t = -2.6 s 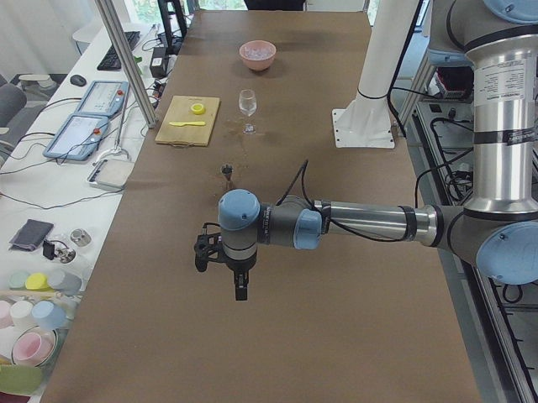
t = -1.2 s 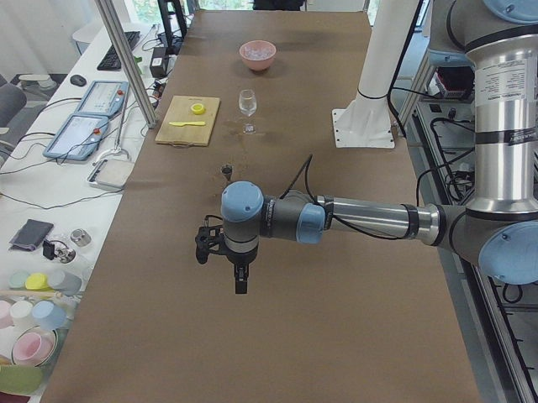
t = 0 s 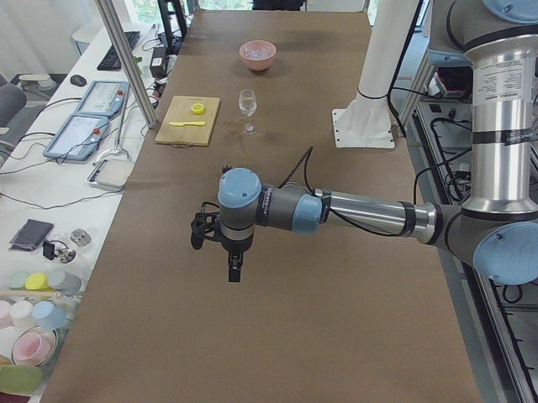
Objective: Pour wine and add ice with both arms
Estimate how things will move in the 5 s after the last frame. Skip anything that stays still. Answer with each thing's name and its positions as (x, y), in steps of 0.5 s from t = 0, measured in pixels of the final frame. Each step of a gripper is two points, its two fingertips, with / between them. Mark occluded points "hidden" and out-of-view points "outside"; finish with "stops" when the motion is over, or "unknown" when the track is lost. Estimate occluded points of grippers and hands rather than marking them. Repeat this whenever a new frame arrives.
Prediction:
robot's left gripper: (234, 278)/(237, 249) (228, 273)/(232, 244) (225, 268)/(229, 239) (219, 235)/(224, 209) (228, 187)/(230, 164) (248, 157)/(248, 136) (261, 157)/(257, 140) (265, 153)/(258, 139) (259, 159)/(250, 145) (253, 170)/(245, 156) (250, 175)/(242, 162)

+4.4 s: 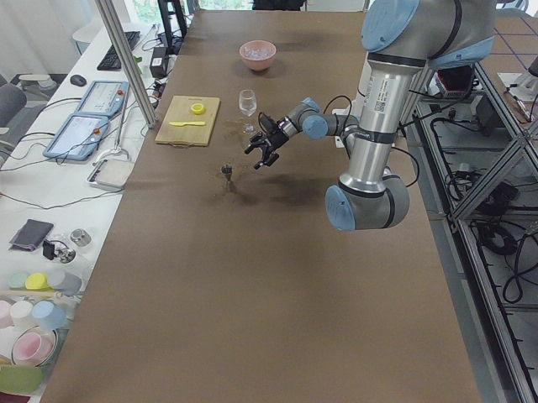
steel jigger: (228, 178) (228, 178) (228, 178) (228, 178) (228, 178) (228, 178) (227, 174) (226, 162) (225, 149) (225, 133) (229, 117)
robot's left gripper: (254, 168)/(246, 154) (250, 174)/(242, 160) (248, 179)/(240, 166) (246, 183)/(237, 169) (238, 189)/(229, 175) (233, 187)/(224, 174) (229, 189)/(222, 177) (224, 185)/(221, 181) (220, 171)/(218, 167) (218, 141)/(217, 137) (221, 124)/(221, 120)

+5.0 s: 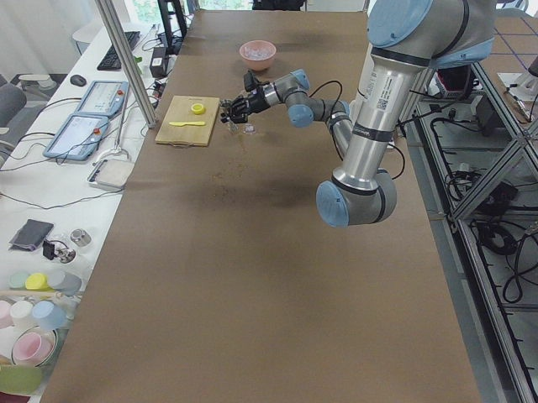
steel jigger: (230, 116) (238, 110) (247, 105) (254, 99) (256, 92) (259, 86) (266, 80) (269, 81) (271, 82) (268, 82) (264, 83)
robot's left gripper: (221, 122)/(221, 118) (231, 108)/(232, 104) (244, 102)/(247, 97) (248, 106)/(251, 101) (249, 101)/(251, 96) (254, 93)/(256, 88) (260, 86)/(262, 81) (262, 83)/(264, 79) (267, 89)/(269, 85) (263, 91)/(264, 88) (257, 92)/(258, 88)

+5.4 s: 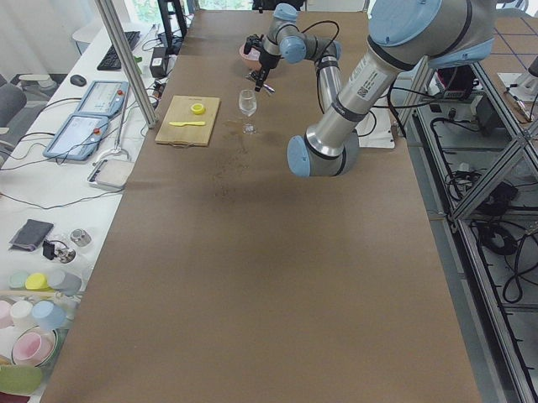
steel jigger: (261, 83) (261, 80) (261, 78) (260, 82) (260, 85) (260, 85) (260, 86) (260, 84) (260, 81) (255, 81) (240, 88)
robot's left gripper: (257, 92)/(259, 88) (260, 90)/(261, 88) (258, 87)/(259, 85) (257, 91)/(258, 89) (258, 94)/(259, 93) (257, 94)/(258, 93) (256, 94)/(258, 93) (258, 95)/(259, 95) (259, 89)/(261, 89) (252, 87)/(254, 85) (235, 92)/(236, 88)

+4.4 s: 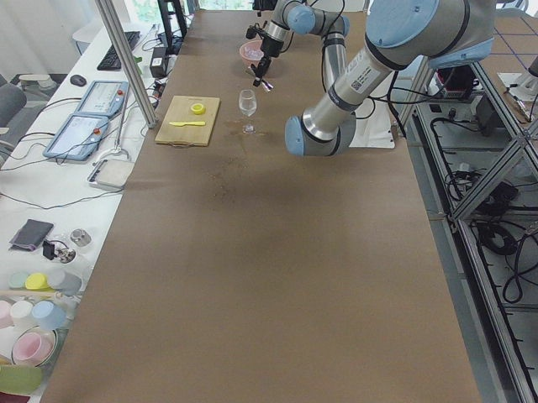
steel jigger: (260, 79) (244, 86) (234, 100) (232, 126) (230, 152) (235, 166) (243, 172) (248, 177) (251, 181) stops
robot's left gripper: (256, 87)/(257, 85) (240, 88)/(241, 85) (229, 108)/(231, 104) (226, 135)/(226, 130) (221, 163)/(221, 157) (228, 175)/(228, 169) (237, 180)/(237, 174) (242, 186)/(241, 181) stops

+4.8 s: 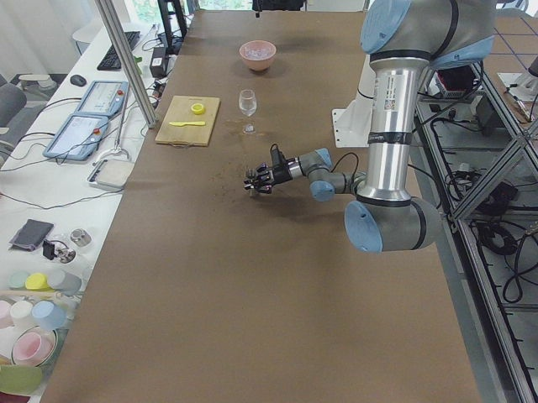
robot's left gripper: (245, 188)/(244, 183) (245, 189)/(244, 181) (249, 193)/(247, 176) (259, 192)/(258, 174) (275, 191)/(275, 174) (287, 180)/(288, 162) (290, 155)/(293, 137) (274, 146)/(278, 128) (238, 145)/(243, 127) (206, 163)/(213, 143) (194, 177)/(206, 157)
robot's right gripper: (257, 20)/(259, 15) (257, 20)/(259, 15) (257, 20)/(259, 15) (256, 20)/(259, 15) (256, 20)/(259, 15) (256, 20)/(258, 15) (255, 19)/(256, 14) (253, 20)/(254, 15) (252, 20)/(251, 15) (249, 29)/(247, 22) (253, 44)/(248, 35)

